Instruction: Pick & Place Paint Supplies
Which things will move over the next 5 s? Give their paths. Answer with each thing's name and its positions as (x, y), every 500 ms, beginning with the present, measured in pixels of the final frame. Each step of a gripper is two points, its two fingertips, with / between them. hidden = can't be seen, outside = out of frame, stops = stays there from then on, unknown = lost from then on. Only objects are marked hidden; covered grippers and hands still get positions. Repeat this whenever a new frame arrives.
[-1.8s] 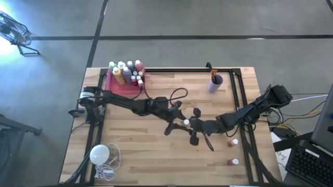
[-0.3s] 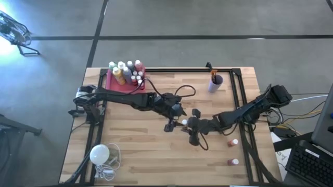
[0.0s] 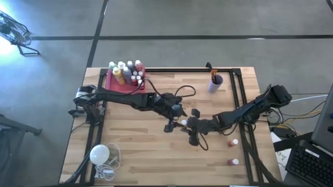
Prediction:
small white-capped paint bottle: (184, 124) (184, 124) (184, 124) (183, 124) (177, 116) (155, 103) (139, 92) (134, 86) stops
robot's left gripper: (187, 116)/(184, 126) (187, 118)/(184, 126) (186, 120)/(184, 125) (185, 120)/(184, 125) (179, 112)/(179, 117) (157, 96)/(159, 100) (139, 87)/(142, 90) (130, 81)/(133, 83) (132, 81)/(135, 83) stops
robot's right gripper: (181, 130)/(181, 125) (180, 128)/(181, 124) (180, 128)/(181, 124) (180, 129)/(181, 124) (183, 132)/(184, 123) (183, 127)/(187, 117) (182, 124)/(185, 115) stops

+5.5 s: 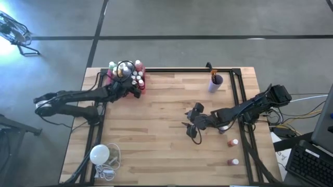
robot's left gripper: (133, 82)/(137, 84) (134, 82)/(138, 84) (134, 82)/(138, 84) (134, 78)/(139, 81) (131, 69)/(134, 71) (126, 68)/(126, 68) stops

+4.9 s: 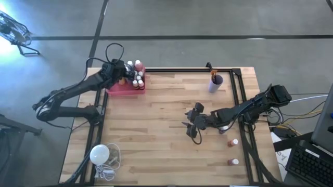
robot's left gripper: (125, 67)/(125, 67) (125, 69)/(125, 69) (126, 66)/(126, 66) (134, 65)/(134, 65) (148, 79)/(148, 79) (155, 90)/(156, 91) (165, 95)/(165, 96) (167, 94)/(167, 94) (167, 92)/(168, 95) stops
robot's right gripper: (182, 122)/(185, 115) (182, 122)/(184, 115) (182, 122)/(184, 115) (182, 122)/(184, 115) (187, 121)/(189, 115) (207, 123)/(208, 119) (225, 138)/(227, 135) (230, 138)/(236, 132) (228, 136)/(235, 130) (225, 136)/(232, 130) (222, 135)/(229, 128)

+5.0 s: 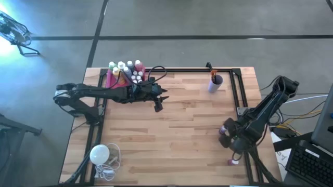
small purple paint bottle: (223, 130) (223, 130) (223, 130) (222, 130) (208, 132) (202, 132) (199, 129) hidden hidden hidden (173, 127)
robot's left gripper: (167, 91)/(169, 96) (167, 91)/(168, 97) (167, 91)/(168, 97) (167, 91)/(168, 97) (167, 94)/(168, 99) (173, 109)/(172, 114) (173, 109)/(172, 115) (165, 95)/(165, 101) (158, 90)/(159, 96) stops
robot's right gripper: (222, 135)/(229, 128) (220, 133)/(226, 127) (220, 133)/(224, 128) (218, 132)/(221, 129) (206, 134)/(208, 130) (200, 134)/(201, 130) (195, 131)/(196, 127) (183, 131)/(183, 127) (176, 131)/(176, 126) (172, 131)/(171, 127) (173, 132)/(172, 125)

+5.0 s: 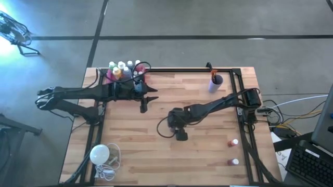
robot's left gripper: (157, 91)/(158, 97) (154, 98)/(155, 103) (156, 110)/(156, 116) (162, 118)/(162, 123) (166, 120)/(166, 126) (168, 121)/(168, 126) (170, 121)/(169, 127) stops
robot's right gripper: (173, 132)/(172, 125) (180, 132)/(180, 124) (188, 128)/(189, 121) (190, 119)/(192, 111) stops

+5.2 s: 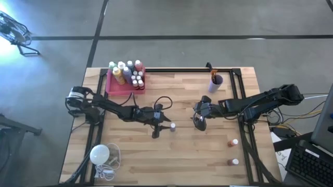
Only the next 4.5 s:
small purple paint bottle: (173, 127) (173, 127) (173, 127) (173, 127) (172, 127) (171, 127) (157, 111) (143, 96) (134, 88) (129, 85)
robot's left gripper: (171, 121)/(170, 127) (172, 120)/(172, 129) (174, 122)/(174, 130) (174, 123)/(173, 130) (174, 124)/(174, 129) (173, 124)/(173, 128) (161, 108)/(162, 112) (143, 92)/(146, 95) (133, 83)/(136, 86) (126, 79)/(129, 81)

